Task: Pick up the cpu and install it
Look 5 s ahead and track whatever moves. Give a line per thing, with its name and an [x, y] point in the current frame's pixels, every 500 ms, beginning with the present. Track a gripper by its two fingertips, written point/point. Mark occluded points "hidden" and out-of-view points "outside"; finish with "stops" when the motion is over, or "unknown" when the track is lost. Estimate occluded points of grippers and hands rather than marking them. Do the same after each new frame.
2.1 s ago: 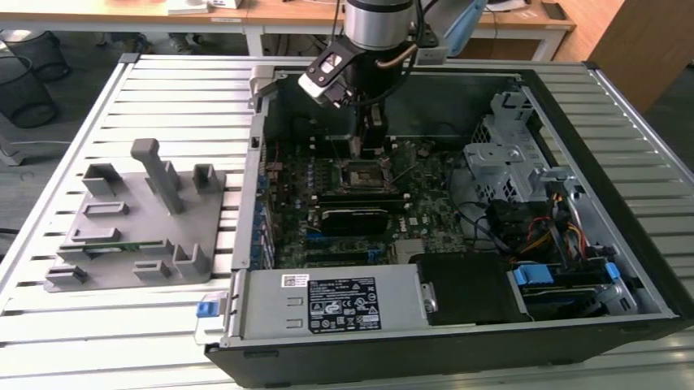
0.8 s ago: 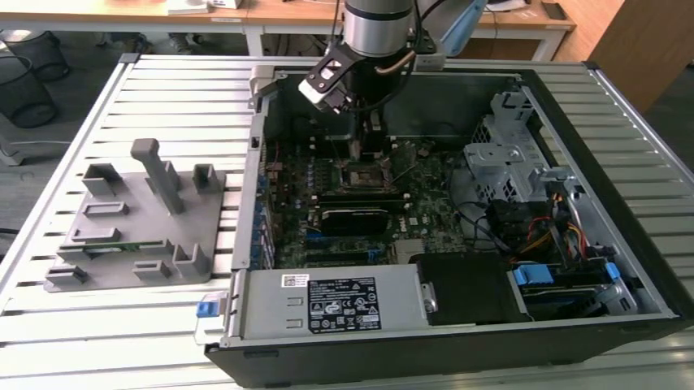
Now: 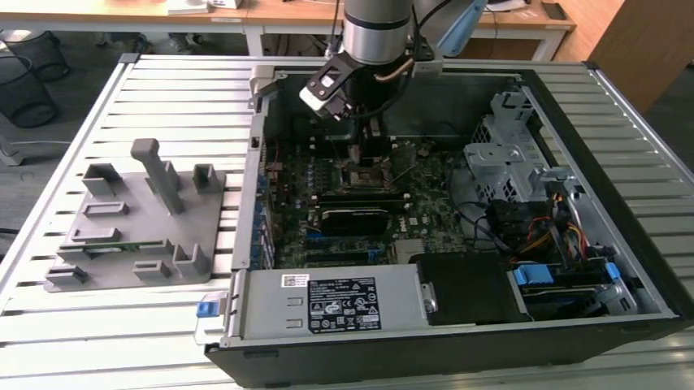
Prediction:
silver square CPU: [364, 154] [364, 157] [364, 159] [364, 162] [364, 164] [363, 167] [363, 169] stops
gripper: [365, 170]/[361, 151] [364, 172]/[361, 153] [364, 174]/[360, 155] [364, 176]/[360, 157] [364, 179]/[360, 160] [363, 181]/[360, 162] [363, 183]/[360, 164] stops

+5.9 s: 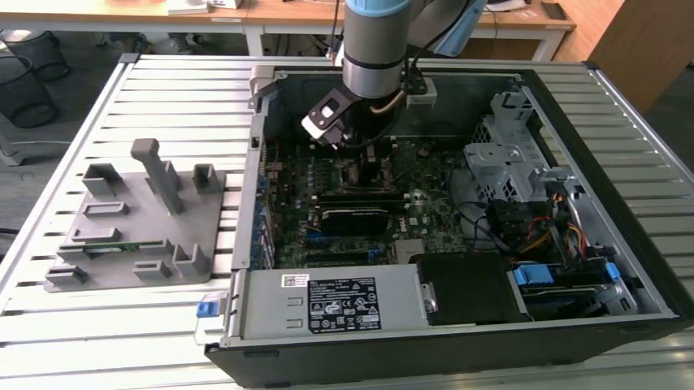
gripper: [363, 188]/[360, 170] [362, 189]/[360, 170] [362, 189]/[360, 170] [363, 190]/[360, 168] [363, 188]/[360, 166] [363, 186]/[360, 164] [363, 182]/[361, 165] [363, 176]/[362, 168] [362, 170]/[362, 170] stops

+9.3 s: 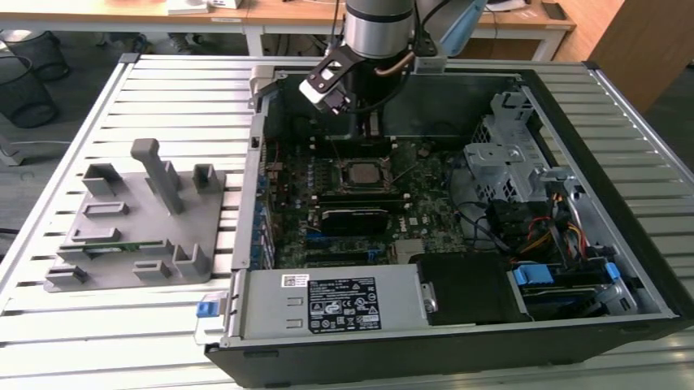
gripper: [364, 157]/[364, 157] [364, 155]/[364, 155] [365, 155]/[364, 155] [365, 156]/[365, 156] [366, 156]/[366, 156] [367, 156]/[367, 156] [368, 153]/[368, 153] [369, 151]/[368, 151] [371, 151]/[371, 151] [374, 151]/[374, 151] [378, 151]/[378, 150]

